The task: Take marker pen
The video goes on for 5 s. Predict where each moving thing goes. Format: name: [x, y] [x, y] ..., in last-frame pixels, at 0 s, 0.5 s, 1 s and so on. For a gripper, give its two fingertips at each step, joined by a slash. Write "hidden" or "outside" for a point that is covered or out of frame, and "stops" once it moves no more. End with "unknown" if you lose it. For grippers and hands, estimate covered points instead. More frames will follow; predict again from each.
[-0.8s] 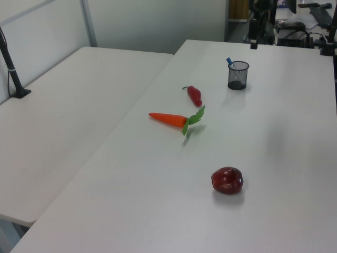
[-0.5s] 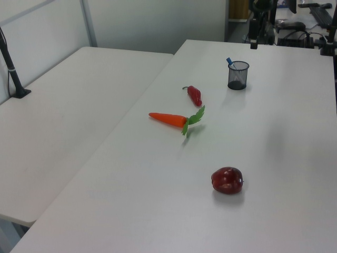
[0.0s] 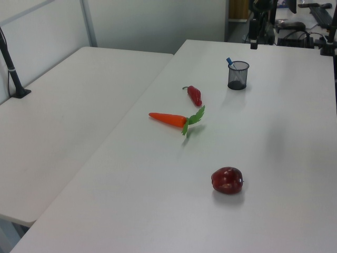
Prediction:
blue and white marker pen: [236, 72] [236, 72] [236, 72] [236, 72] [236, 72] [236, 72] [236, 72] [236, 68] [235, 61] [236, 49] [235, 51]
gripper: [260, 37]/[253, 48] [262, 35]/[254, 46] [256, 35]/[246, 44] [247, 41]/[238, 51] [239, 50]/[233, 57] [232, 58]/[227, 64] [230, 59]/[227, 62] [229, 59]/[227, 61] [229, 48]/[227, 50] [230, 33]/[228, 35] [228, 33]/[226, 35]

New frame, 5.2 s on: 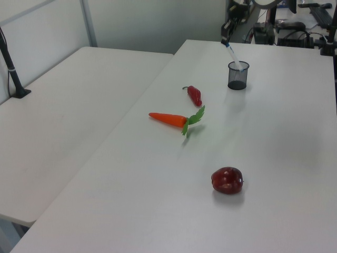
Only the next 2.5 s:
blue and white marker pen: [234, 56] [240, 83] [243, 107] [245, 122] [243, 131] [243, 131]
gripper: [226, 42]/[224, 44] [226, 69]/[224, 71] [230, 97]/[228, 99] [231, 111]/[229, 114] [231, 103]/[224, 113] [230, 78]/[222, 90]

